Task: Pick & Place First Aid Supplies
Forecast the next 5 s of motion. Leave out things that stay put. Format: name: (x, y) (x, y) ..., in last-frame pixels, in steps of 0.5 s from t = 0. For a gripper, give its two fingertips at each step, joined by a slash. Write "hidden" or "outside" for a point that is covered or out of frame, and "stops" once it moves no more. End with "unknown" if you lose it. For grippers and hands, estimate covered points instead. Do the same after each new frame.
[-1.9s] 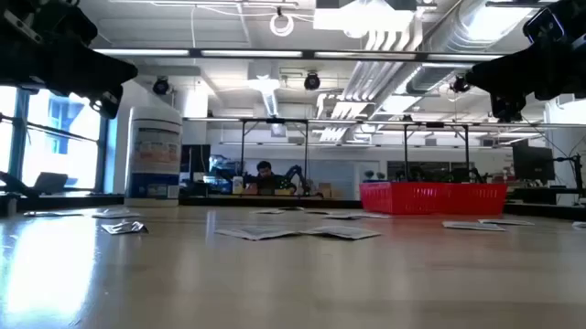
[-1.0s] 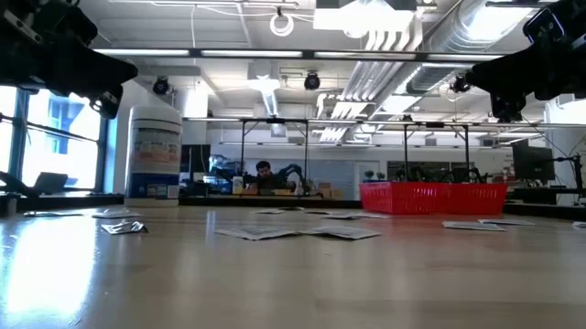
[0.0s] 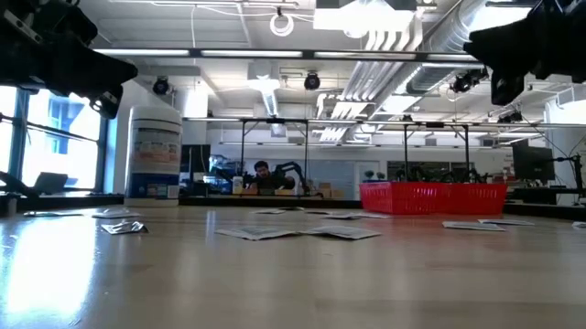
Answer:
robot's right gripper: (468, 35)/(463, 43) (460, 34)/(456, 42) (422, 52)/(420, 61) (344, 74)/(346, 83) (421, 140)/(425, 143) (490, 205)/(498, 203) (480, 217)/(490, 216) (482, 218)/(493, 217) (488, 233)/(497, 232) (486, 234)/(491, 233) (485, 233)/(489, 233)

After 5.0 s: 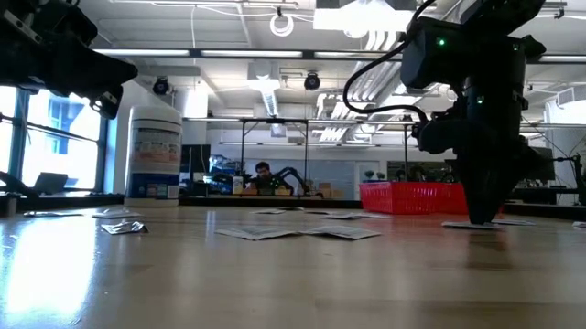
white first aid packet: (472, 226) (477, 225) (477, 225) (477, 225) (478, 224) (446, 192) (391, 140) hidden hidden hidden hidden
robot's right gripper: (485, 233)/(489, 233) (481, 218)/(488, 218) (490, 218)/(492, 218) (487, 219)/(489, 218) (491, 230)/(492, 229) (470, 198)/(471, 198) (405, 138)/(405, 138) (401, 181)/(401, 181) (400, 193)/(404, 192) (395, 144)/(401, 143) (427, 138)/(432, 138)

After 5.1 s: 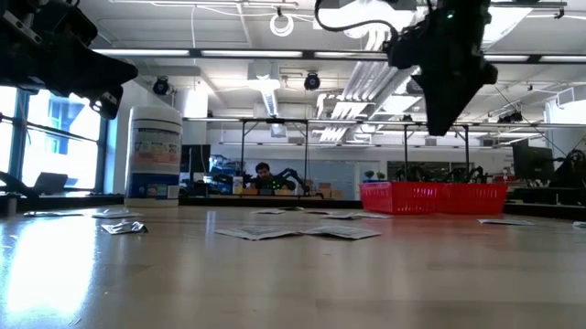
white first aid packet: (506, 222) (506, 222) (506, 222) (506, 222) (507, 222) (508, 222) (509, 222) (485, 208) (455, 190) hidden hidden
robot's right gripper: (437, 135)/(442, 135) (479, 157)/(484, 155) (501, 150)/(506, 145) (508, 183)/(514, 182) (484, 215)/(487, 213) (485, 221)/(487, 217) (487, 232)/(489, 228) (489, 230)/(491, 229) (467, 197)/(467, 197) (382, 133)/(382, 133) (393, 184)/(393, 184)

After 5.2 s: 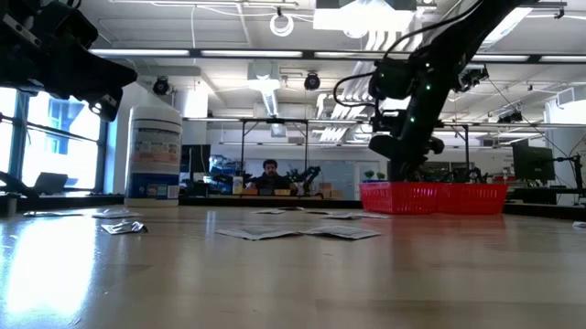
white first aid packet: (342, 217) (342, 217) (342, 217) (342, 217) (342, 217) (339, 216) (349, 174) (358, 140) hidden hidden hidden
robot's right gripper: (392, 186)/(393, 185) (361, 158)/(366, 158) (317, 168)/(322, 169) (334, 195)/(340, 194) (332, 212)/(337, 212) (335, 220)/(339, 219) (328, 207)/(328, 207) (373, 145)/(374, 145) (387, 186)/(387, 186) (371, 173)/(376, 171) (274, 132)/(278, 134)

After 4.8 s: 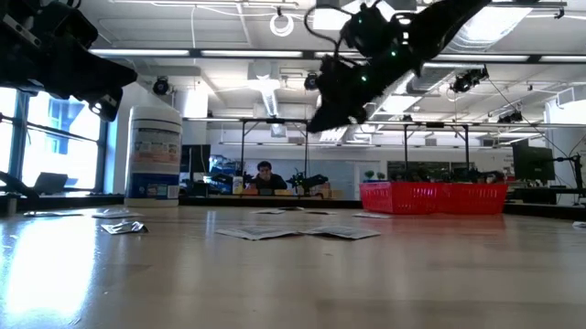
white first aid packet: (268, 212) (268, 212) (268, 212) (267, 214) (265, 216) (263, 216) (265, 215) (271, 211) (294, 200) (341, 187) (389, 174)
robot's right gripper: (303, 130)/(307, 131) (267, 181)/(272, 180) (268, 211)/(274, 208) (273, 215)/(277, 213) (260, 210)/(266, 208) (259, 215)/(266, 214) (277, 228)/(285, 225) (282, 226)/(283, 226) (292, 173)/(292, 173) (357, 147)/(357, 147) (386, 171)/(387, 171)

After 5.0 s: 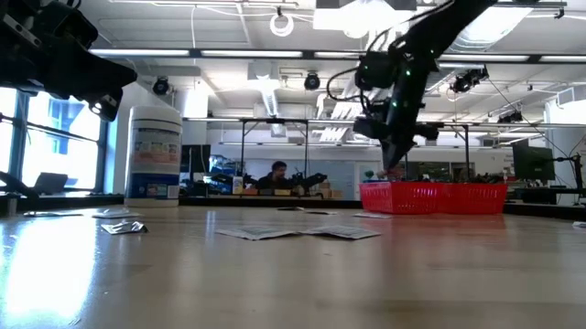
robot's right gripper: (386, 171)/(387, 171) (399, 193)/(402, 193) (337, 136)/(345, 138) (288, 174)/(295, 175) (303, 207)/(307, 206) (299, 200)/(305, 197) (285, 192)/(297, 191) (286, 195)/(298, 194) (278, 195)/(290, 195) (297, 200)/(297, 200) (295, 202)/(295, 202)

